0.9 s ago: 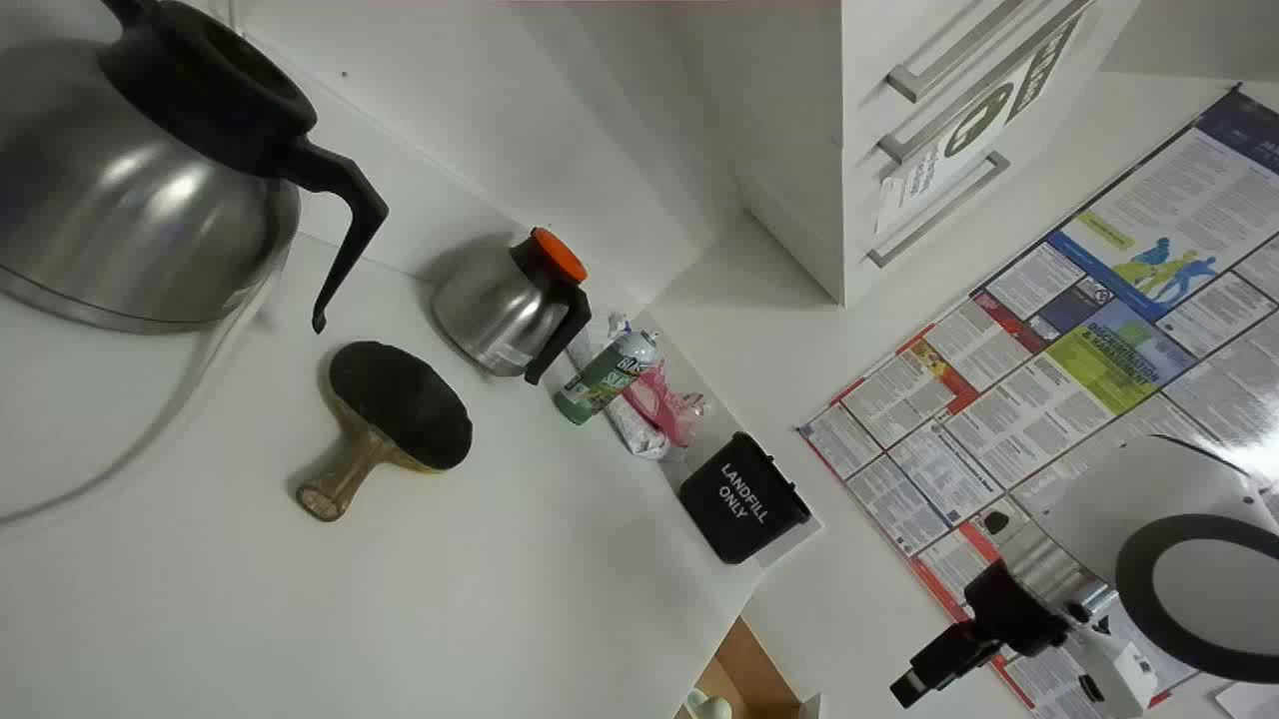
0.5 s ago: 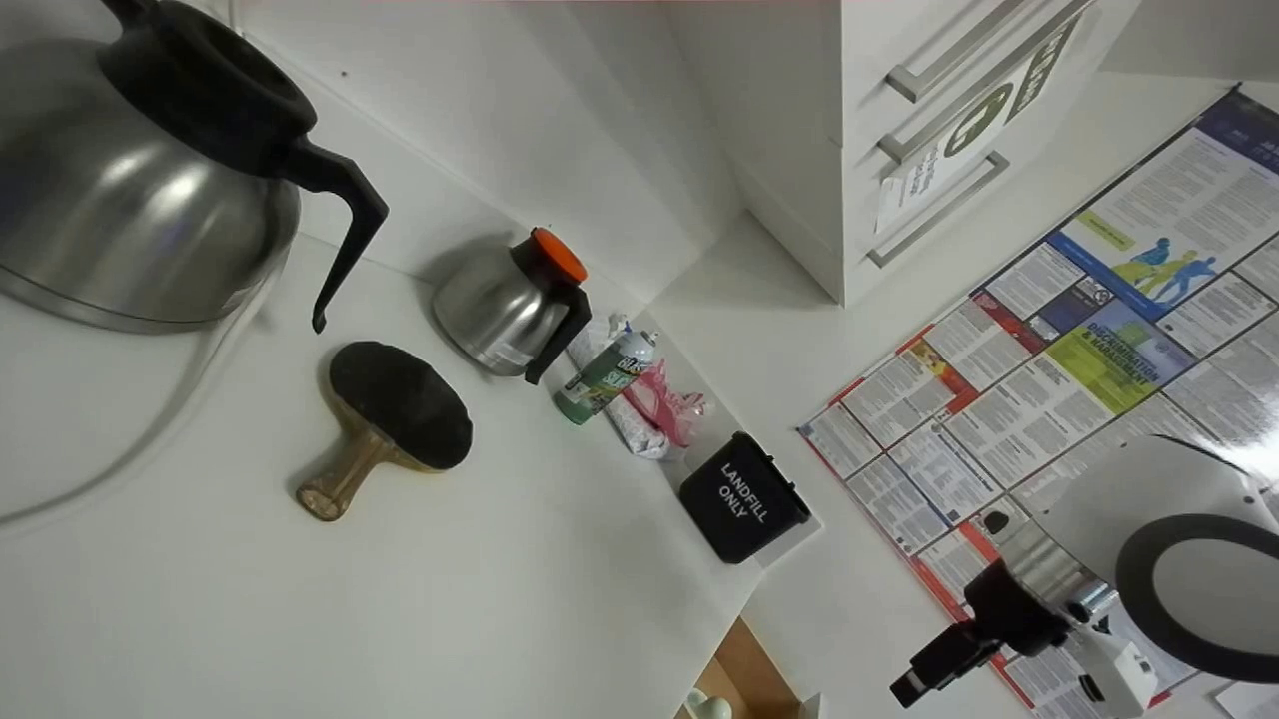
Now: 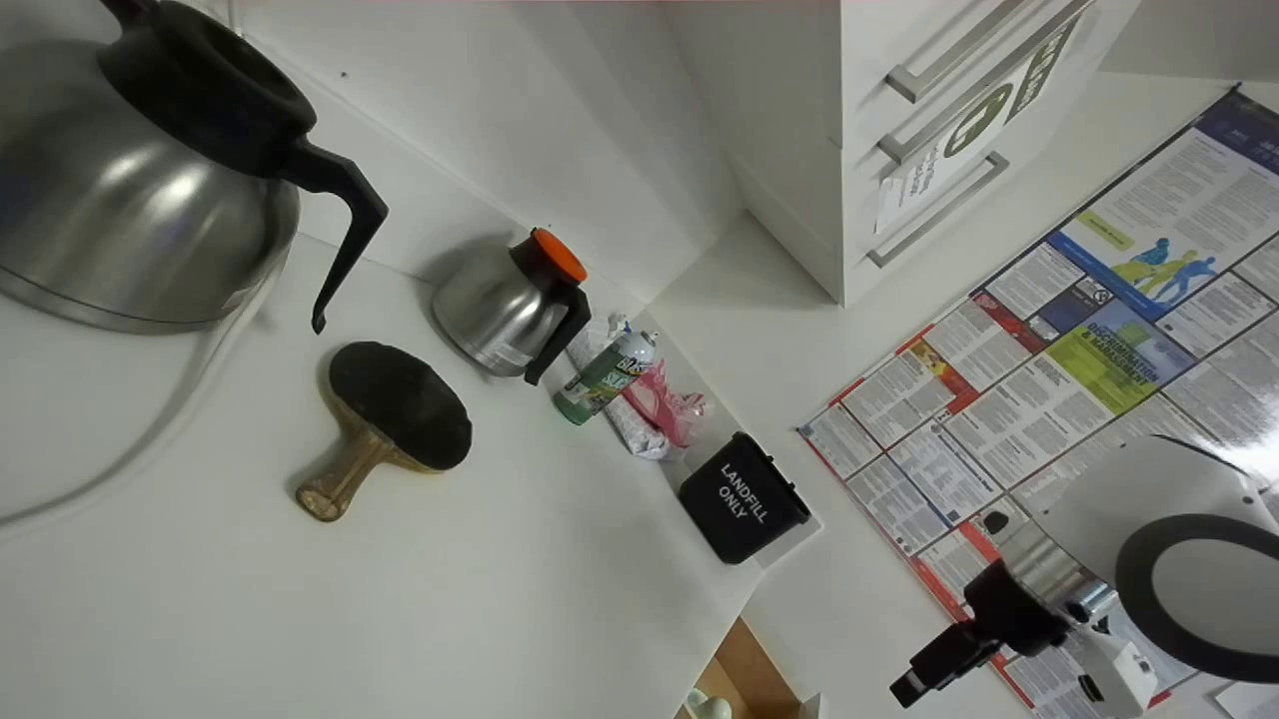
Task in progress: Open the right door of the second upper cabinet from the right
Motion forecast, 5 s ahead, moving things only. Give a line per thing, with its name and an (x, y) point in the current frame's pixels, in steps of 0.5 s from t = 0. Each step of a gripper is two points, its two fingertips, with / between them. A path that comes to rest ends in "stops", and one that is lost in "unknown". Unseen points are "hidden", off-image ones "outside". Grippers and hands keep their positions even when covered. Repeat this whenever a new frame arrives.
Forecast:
gripper: (927, 678)/(897, 694) (927, 678)/(897, 694) (922, 624)/(891, 629) (979, 491)/(964, 466) (1004, 374)/(1012, 328) (1004, 374)/(1012, 328) (1029, 325)/(1044, 277) (1100, 153)/(1144, 81) (1028, 84)/(1054, 9) (1016, 80)/(1037, 6) (1003, 57)/(1014, 14)

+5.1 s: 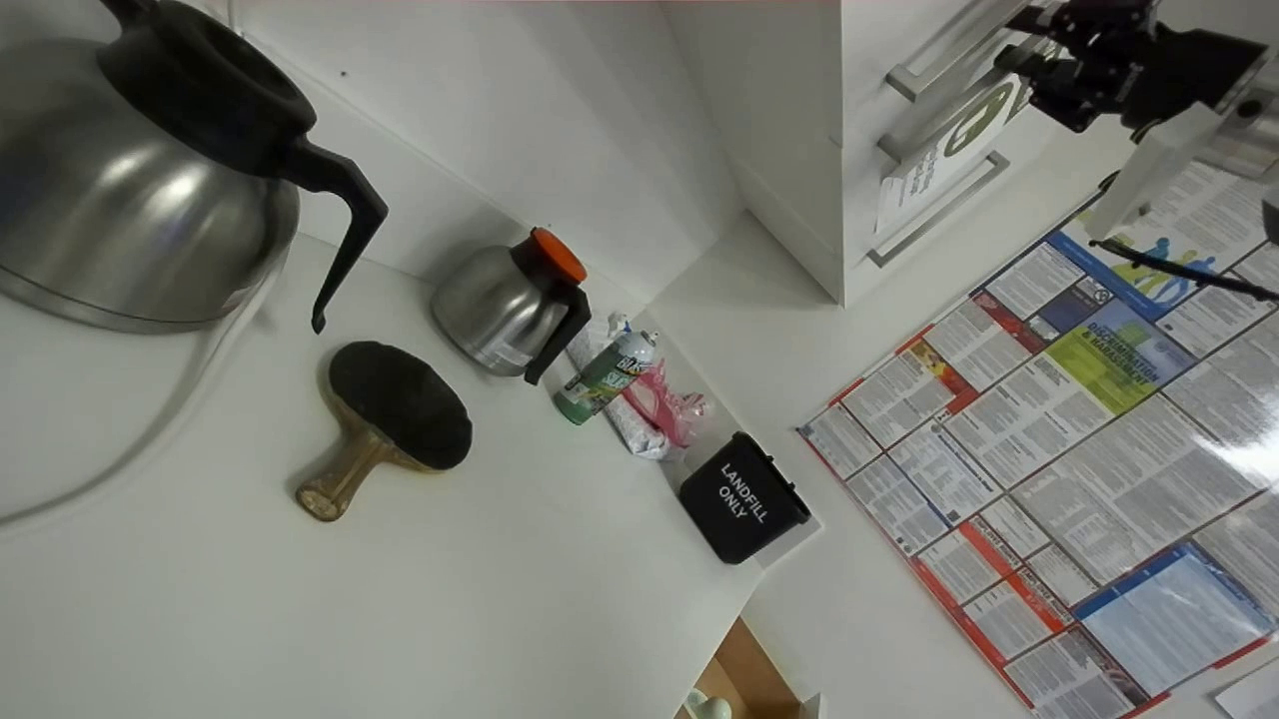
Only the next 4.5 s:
white cabinet door with sign: (971, 100) (974, 100) (993, 104) (1037, 125) (1069, 147) (1084, 166) (1091, 184) (1093, 197) (1090, 205) (1085, 208)
gripper: (1003, 57)/(1012, 20) (1007, 63)/(1010, 50) (1038, 94)/(1045, 83) (1079, 143)/(1091, 135) (1113, 196)/(1126, 192) (1124, 223)/(1138, 221) (1111, 263)/(1140, 258) (1065, 353)/(1117, 325) (1099, 392)/(1133, 348) (1159, 424)/(1170, 378)

